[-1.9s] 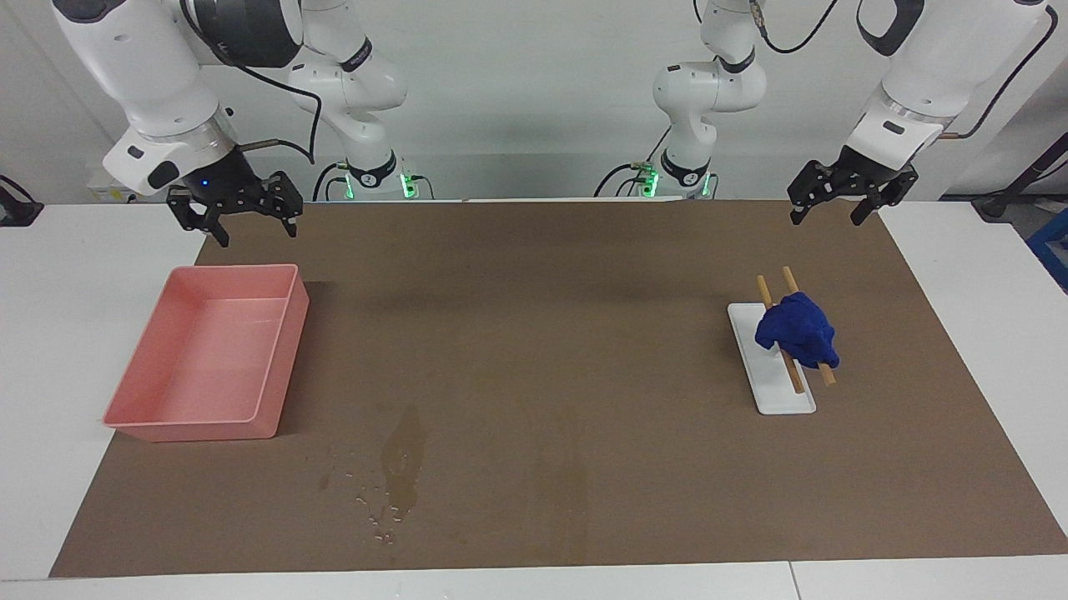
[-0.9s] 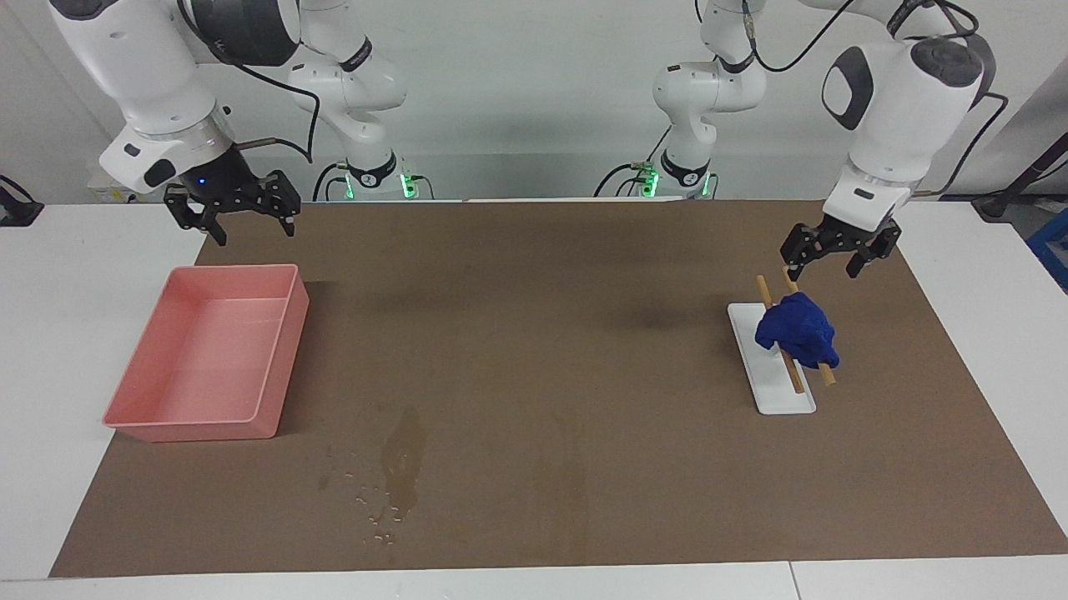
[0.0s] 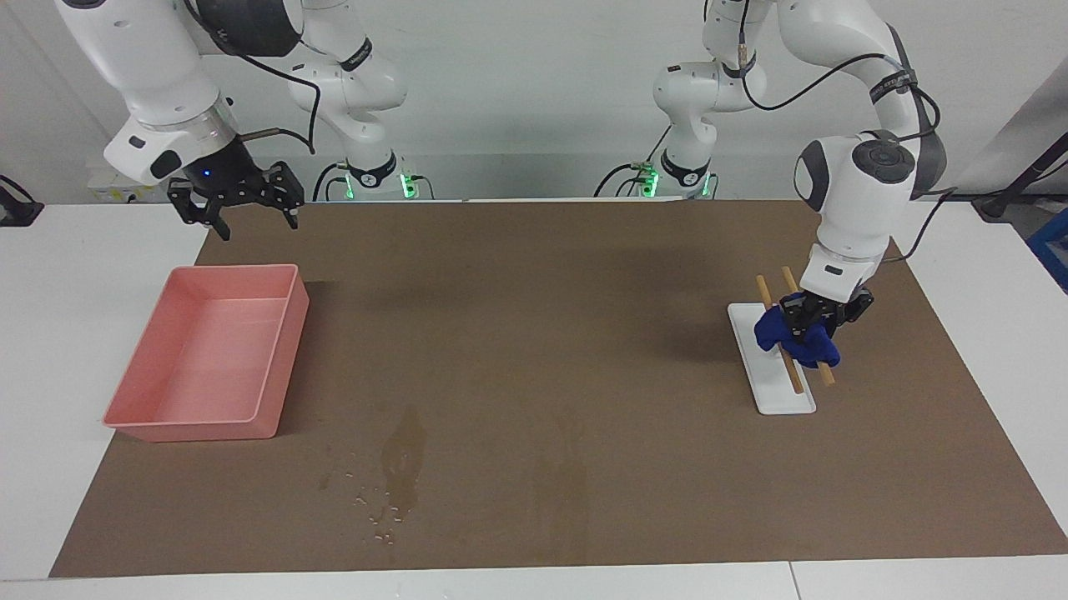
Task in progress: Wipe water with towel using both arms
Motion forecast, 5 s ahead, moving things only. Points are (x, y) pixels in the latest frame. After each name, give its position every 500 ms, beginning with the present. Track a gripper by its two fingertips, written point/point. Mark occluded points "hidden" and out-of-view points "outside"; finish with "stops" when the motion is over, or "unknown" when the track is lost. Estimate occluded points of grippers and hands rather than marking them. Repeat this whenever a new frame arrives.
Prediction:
blue towel: (798, 333) (788, 316) (704, 294) (616, 281) (549, 282) (540, 274) (533, 264) (528, 266) (524, 268) (528, 262) (451, 294)
robot's left gripper: (799, 342)/(828, 337) (791, 318)/(798, 316) (718, 299)/(719, 295) (636, 278)/(634, 272) (553, 287)/(551, 281) (550, 273)/(548, 267) (540, 257)/(539, 250) (535, 260)/(533, 254) (531, 264)/(529, 258) (577, 283)/(570, 259) (648, 296)/(674, 277)
robot's right gripper: (229, 235)/(292, 225) (288, 229)/(339, 227) (361, 251)/(388, 265) (459, 269)/(461, 296) (512, 249)/(519, 279) (520, 245)/(529, 275) (518, 248)/(525, 278) (521, 262)/(525, 278) (517, 271)/(519, 279) (523, 266)/(527, 271) (439, 297)/(448, 298)

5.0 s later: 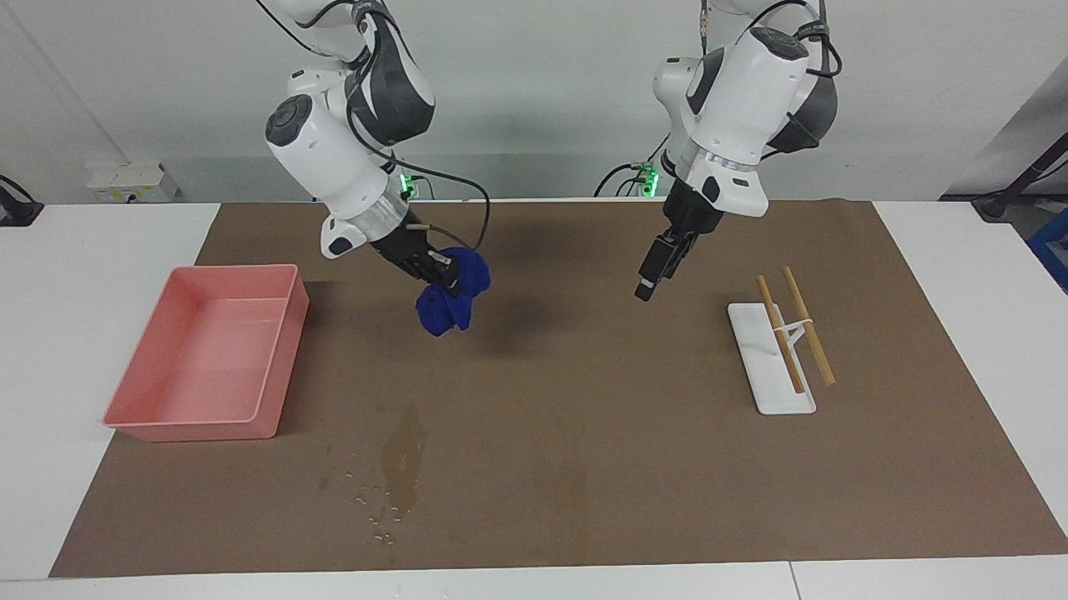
blue towel: (452, 290) (424, 355) (397, 418) (391, 448) (390, 463) (390, 463) (390, 463) (393, 475) (394, 479) (392, 488) (390, 501)
robot's left gripper: (646, 297)/(668, 277) (728, 282)/(779, 280) (787, 255)/(842, 260) (787, 221)/(844, 228) stops
robot's right gripper: (445, 293)/(454, 295) (396, 372)/(407, 371) (400, 421)/(411, 420) (393, 454)/(404, 454) (393, 468)/(404, 467) (393, 468)/(404, 467) (393, 468)/(405, 467) (397, 479)/(408, 478) (398, 482)/(410, 480) (396, 484)/(408, 483) (394, 497)/(406, 495)

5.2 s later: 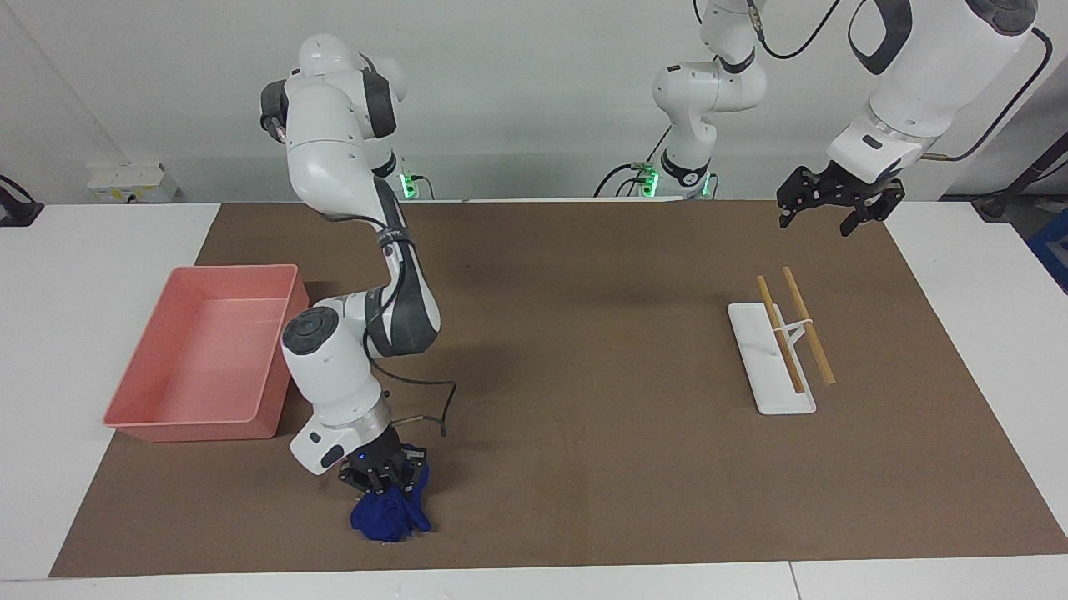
blue towel: (390, 505) (392, 510) (397, 513) (396, 508) (399, 473) (397, 405) (387, 342) (315, 299) (207, 299) (198, 325) (232, 357)
robot's right gripper: (394, 500)/(406, 498) (397, 509)/(409, 507) (402, 513)/(414, 511) (400, 510)/(412, 508) (404, 471)/(415, 469) (400, 399)/(411, 397) (389, 338)/(400, 336) (317, 293)/(329, 290) (196, 287)/(210, 283) (189, 322)/(202, 318) (171, 324)/(215, 311)

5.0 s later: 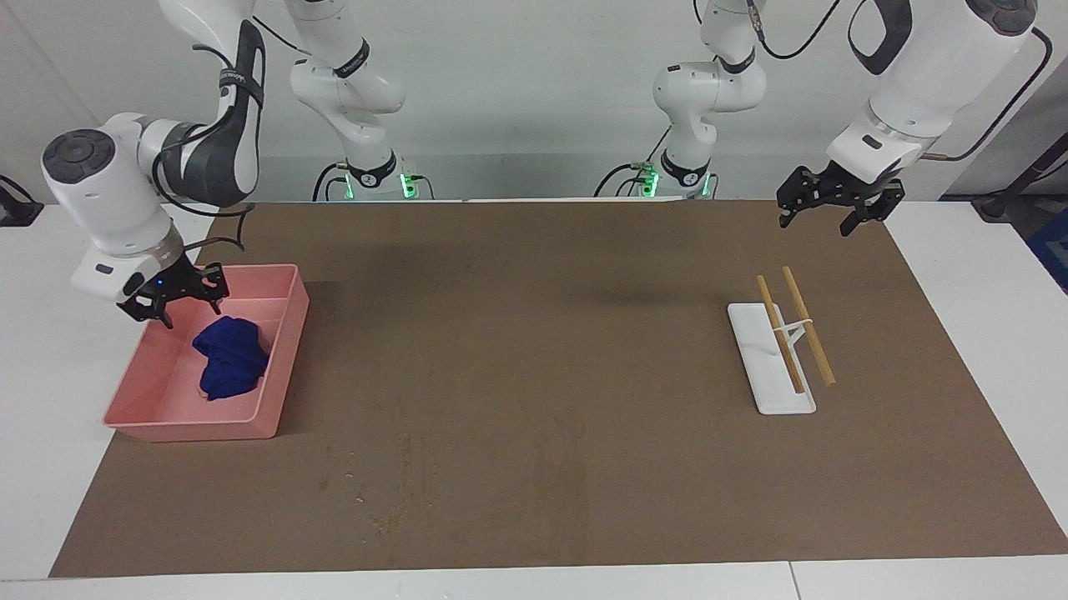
robot's right gripper: (174, 323)/(214, 312) (140, 287)/(207, 271) (188, 234)/(255, 224) (231, 204)/(294, 199) (215, 205)/(277, 201) (215, 209)/(278, 205) (208, 223)/(271, 220) (198, 223)/(261, 221) (195, 225)/(258, 224) (180, 230)/(243, 227) (183, 232)/(246, 227)

